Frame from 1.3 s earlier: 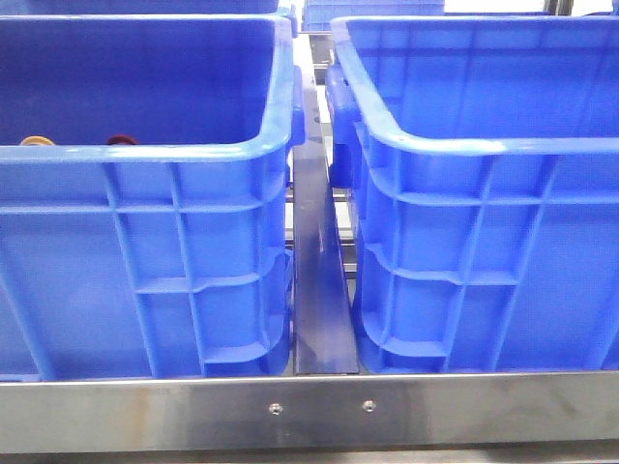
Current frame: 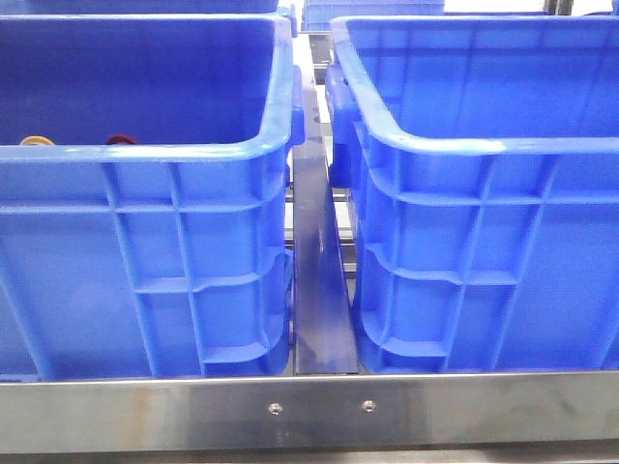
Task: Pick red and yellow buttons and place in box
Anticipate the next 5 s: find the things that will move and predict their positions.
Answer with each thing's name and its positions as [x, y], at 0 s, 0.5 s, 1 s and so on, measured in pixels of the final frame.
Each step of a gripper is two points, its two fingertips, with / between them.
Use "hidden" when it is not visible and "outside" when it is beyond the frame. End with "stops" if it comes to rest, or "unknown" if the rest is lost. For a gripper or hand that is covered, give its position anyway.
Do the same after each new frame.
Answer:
left gripper: outside outside outside [72, 90]/[46, 77] [98, 125]/[72, 121] [124, 160]/[97, 164] outside outside outside outside outside

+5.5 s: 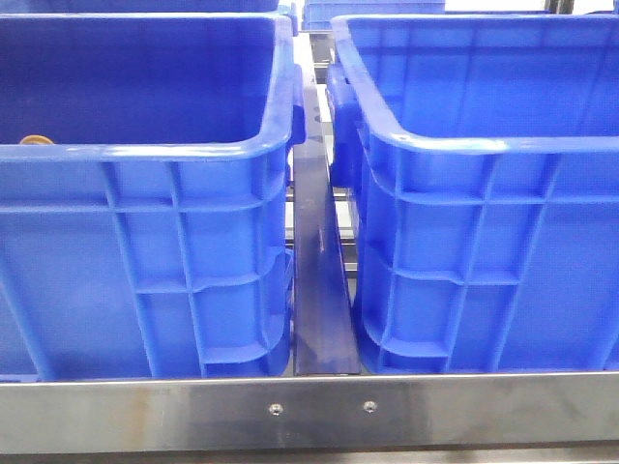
red mushroom push button: hidden hidden hidden hidden hidden hidden [582, 3] [549, 61] [518, 133] [516, 133] hidden
right gripper: outside outside outside outside outside outside outside [510, 75]/[542, 83] [495, 130]/[528, 134] [490, 130]/[524, 135] [480, 132]/[518, 138]

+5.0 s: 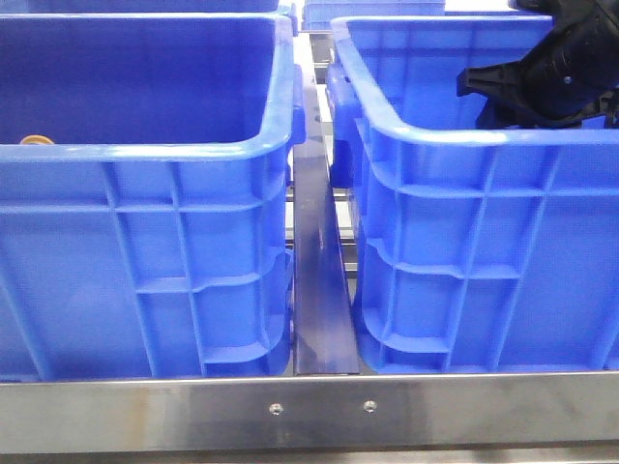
yellow mushroom push button: [37, 146] [37, 146] [37, 146] [37, 146] [37, 146] [37, 146] [37, 146] [37, 146] [37, 146] [35, 138] [30, 117]
left gripper: outside outside outside outside outside outside outside outside [22, 94]/[0, 95] [36, 137]/[0, 140] [31, 125]/[0, 128]
right gripper: [480, 132]/[518, 138] [462, 138]/[522, 143] [462, 123]/[530, 122] [517, 33]/[580, 40] outside outside outside outside outside outside outside

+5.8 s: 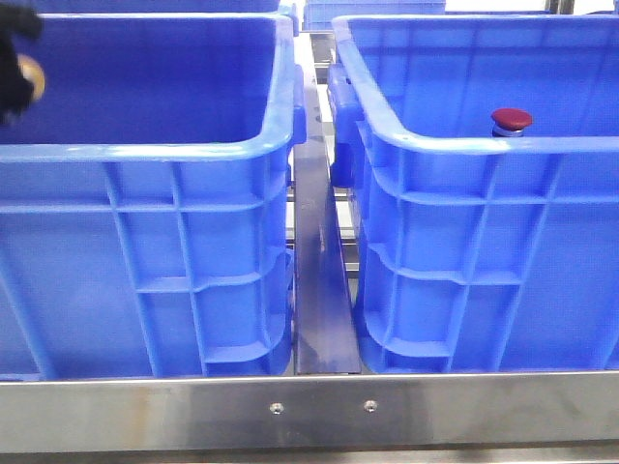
left gripper: [23, 104]/[0, 108] [18, 27]/[0, 31] outside outside outside outside outside outside outside outside outside

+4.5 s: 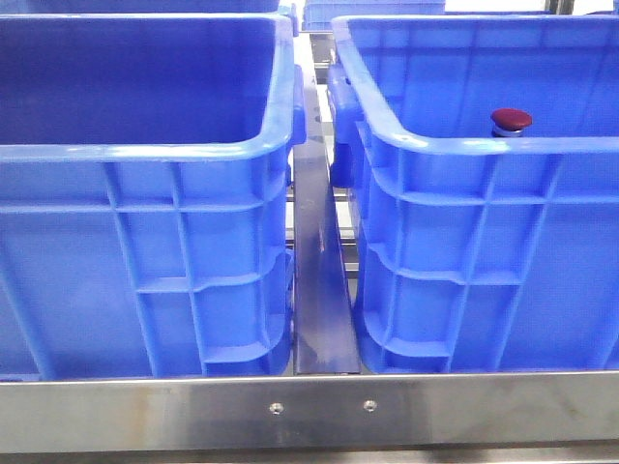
right gripper: outside outside outside outside [580, 109]/[613, 115] [576, 119]/[614, 125] [569, 128]/[616, 133] [581, 86]/[617, 88] [603, 14]/[617, 17] outside outside

